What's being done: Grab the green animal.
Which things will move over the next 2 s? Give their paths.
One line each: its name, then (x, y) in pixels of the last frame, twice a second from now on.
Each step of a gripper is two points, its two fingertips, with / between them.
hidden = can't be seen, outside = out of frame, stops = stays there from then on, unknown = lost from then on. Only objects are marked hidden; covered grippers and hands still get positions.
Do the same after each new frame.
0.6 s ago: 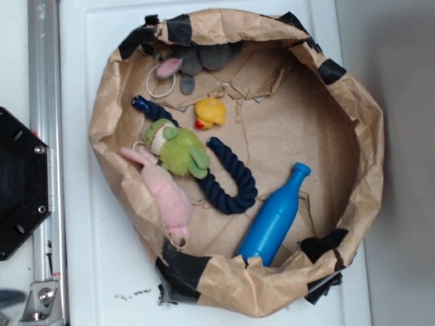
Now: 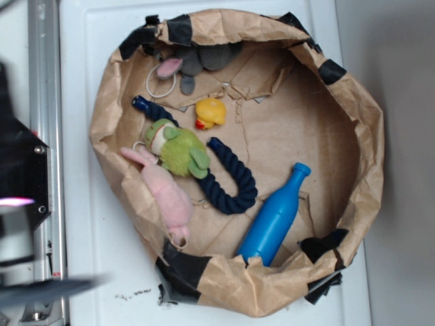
green plush frog: (177, 149) (177, 149) hidden hidden (173, 137)
black robot gripper: outside (185, 102)/(178, 186) (183, 124)/(173, 181) (184, 126)/(175, 162) (184, 117)/(177, 153)

